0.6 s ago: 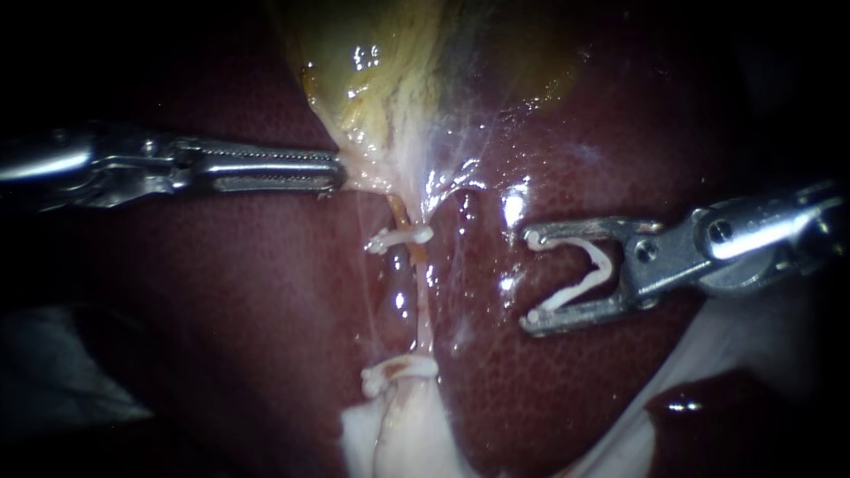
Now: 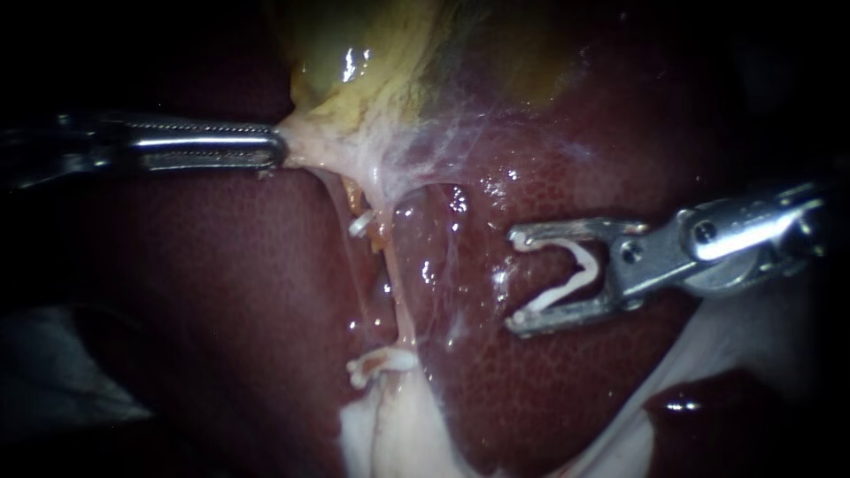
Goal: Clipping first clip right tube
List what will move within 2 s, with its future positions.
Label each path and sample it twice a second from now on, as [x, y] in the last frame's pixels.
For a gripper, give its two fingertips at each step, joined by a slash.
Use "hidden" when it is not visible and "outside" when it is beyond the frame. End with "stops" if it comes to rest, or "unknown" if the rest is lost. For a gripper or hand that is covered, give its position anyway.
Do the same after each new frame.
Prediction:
white surgical clip: [555, 278] [480, 296] [427, 327] [404, 358] [400, 377]
right gripper: [509, 234]/[507, 329] [441, 260]/[432, 340] [391, 298]/[381, 365] [363, 339]/[358, 393] [354, 370]/[353, 408]

